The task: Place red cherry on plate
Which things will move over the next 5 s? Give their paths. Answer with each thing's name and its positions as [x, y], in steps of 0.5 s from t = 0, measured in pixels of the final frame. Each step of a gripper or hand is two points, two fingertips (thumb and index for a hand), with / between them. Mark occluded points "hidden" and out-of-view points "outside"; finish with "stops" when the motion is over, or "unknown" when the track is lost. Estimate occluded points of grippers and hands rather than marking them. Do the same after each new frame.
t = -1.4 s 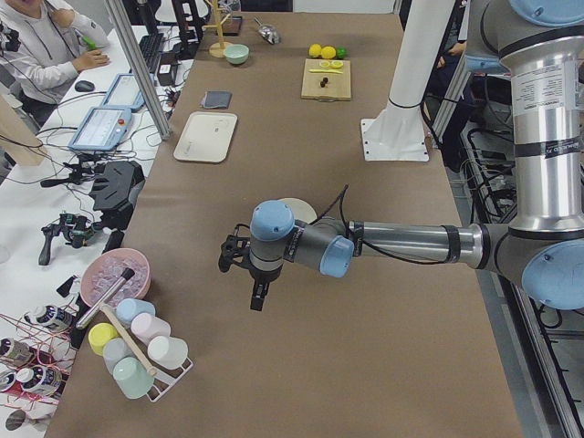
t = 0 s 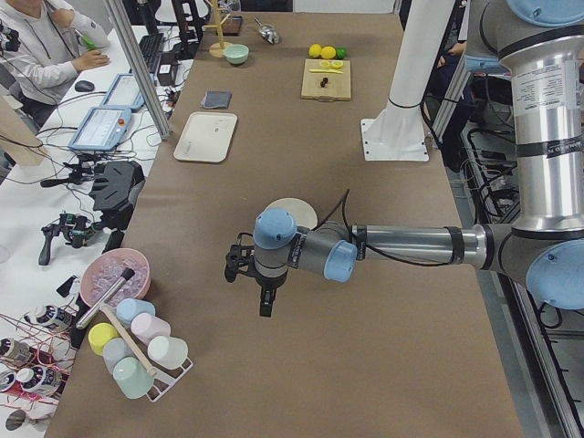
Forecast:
cream round plate: [291, 221] [291, 221] [291, 221] [291, 221] [291, 221] [291, 221] [291, 221] [291, 221] [291, 221] [291, 221] [288, 209]
robot's left gripper: [266, 311]/[271, 280] [265, 319]/[271, 290] [265, 314]/[273, 286] [262, 302]/[270, 274] [263, 295]/[270, 265] [256, 278]/[264, 248] [261, 234]/[265, 207] [275, 239]/[279, 216] [279, 256]/[285, 234] [284, 252]/[289, 233] [288, 245]/[288, 244]

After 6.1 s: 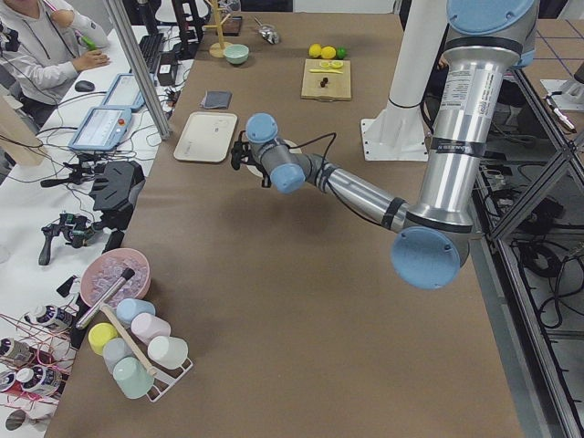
cream round plate: [274, 160] [293, 129] [305, 128] [317, 131] [328, 134] stops
hand on the left: [99, 52]/[109, 58] [99, 52]/[109, 58] [99, 52]/[109, 58] [99, 52]/[109, 58] [99, 51]/[109, 57] [93, 44]/[101, 49] [86, 37]/[94, 41] [79, 29]/[86, 34] [64, 19]/[67, 24] [42, 9]/[39, 9] [45, 14]/[41, 13]
robot's left gripper: [269, 172]/[269, 171] [294, 145]/[294, 144] [321, 143]/[321, 142] [328, 148]/[328, 147] [327, 153]/[327, 149] [317, 158]/[317, 141] [296, 160]/[297, 141] [273, 180]/[275, 159] [255, 223]/[262, 200] [254, 264]/[265, 239] [265, 291]/[275, 264]

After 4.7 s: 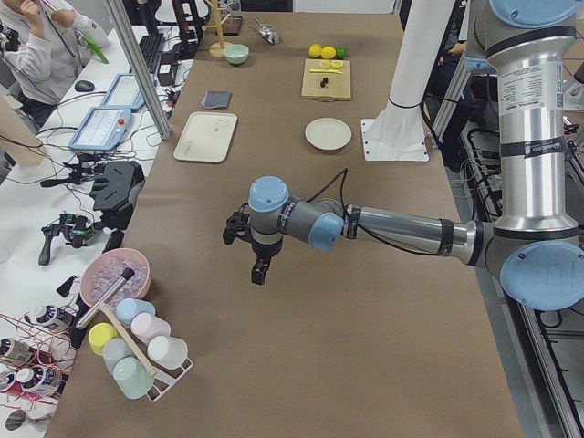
hand on the left: [32, 5]/[26, 3] [56, 22]/[55, 22] [80, 39]/[85, 41] [94, 49]/[102, 52] [75, 35]/[76, 31] [56, 21]/[50, 11] [53, 15]/[50, 7] [56, 12]/[59, 11] [61, 13]/[69, 17] [71, 30]/[78, 34] [80, 46]/[87, 51]
robot's left gripper: [259, 280]/[270, 254] [272, 304]/[282, 276] [273, 317]/[283, 288] [270, 313]/[280, 283] [267, 310]/[278, 280] stops
robot's right gripper: outside outside outside outside [293, 8]/[292, 3] [300, 32]/[296, 27] [309, 61]/[305, 53] [316, 77]/[311, 68] [317, 81]/[312, 70] [318, 87]/[313, 76] [323, 85]/[317, 75]

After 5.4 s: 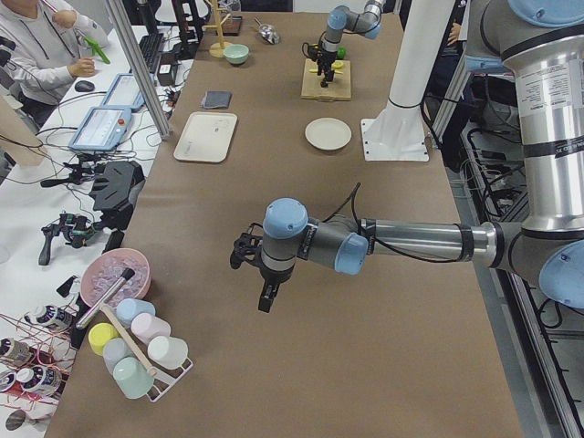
dark red cherry pair: [324, 82] [321, 81] [319, 80] [315, 78] [305, 73] [314, 88] [324, 106] [329, 120] [331, 129] stops
robot's left gripper: [266, 308]/[277, 279] [266, 309]/[277, 280] [266, 309]/[278, 280] [266, 308]/[278, 279] [266, 308]/[277, 279] [267, 310]/[278, 281] [267, 310]/[278, 281] [268, 311]/[279, 282] [267, 309]/[278, 280] [268, 305]/[278, 276] [260, 326]/[270, 294]
robot's right gripper: [324, 86]/[318, 75] [322, 86]/[319, 79] [321, 85]/[319, 82] [309, 78]/[308, 75] [299, 71]/[298, 69] [302, 77]/[300, 75] [321, 110]/[320, 108] [328, 126]/[326, 123] [324, 122]/[320, 113] [302, 84]/[298, 73] [295, 52]/[294, 42]

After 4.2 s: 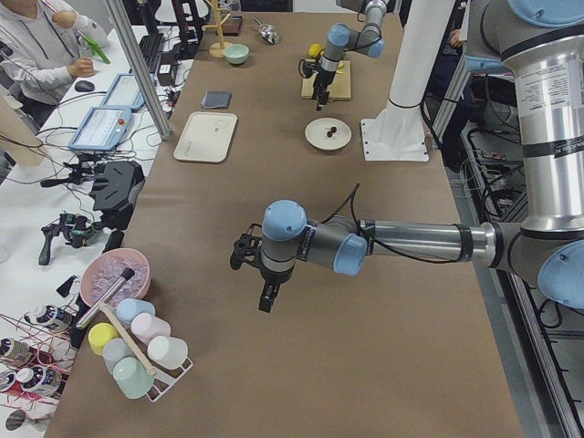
hand on the left: [89, 60]/[95, 66] [89, 60]/[95, 66] [89, 60]/[95, 65] [90, 60]/[97, 64] [91, 59]/[98, 62] [86, 54]/[93, 57] [79, 47]/[86, 51] [72, 40]/[79, 45] [76, 46]/[83, 51] [83, 56]/[89, 60] [84, 58]/[90, 62]
robot's left gripper: [267, 308]/[278, 279] [268, 307]/[277, 277] [253, 337]/[263, 304] [251, 351]/[259, 316] [254, 362]/[263, 325] [256, 366]/[264, 329] [258, 370]/[265, 333] [257, 369]/[264, 332] [256, 368]/[264, 331] [254, 366]/[263, 329] [253, 364]/[262, 327]
robot's right gripper: [316, 109]/[312, 99] [297, 71]/[294, 60] [295, 44]/[294, 34] [295, 24]/[294, 15] [297, 18]/[296, 10] [297, 18]/[296, 9] [294, 11]/[294, 4] [294, 7]/[294, 0] [294, 6]/outside [292, 4]/outside [292, 4]/outside

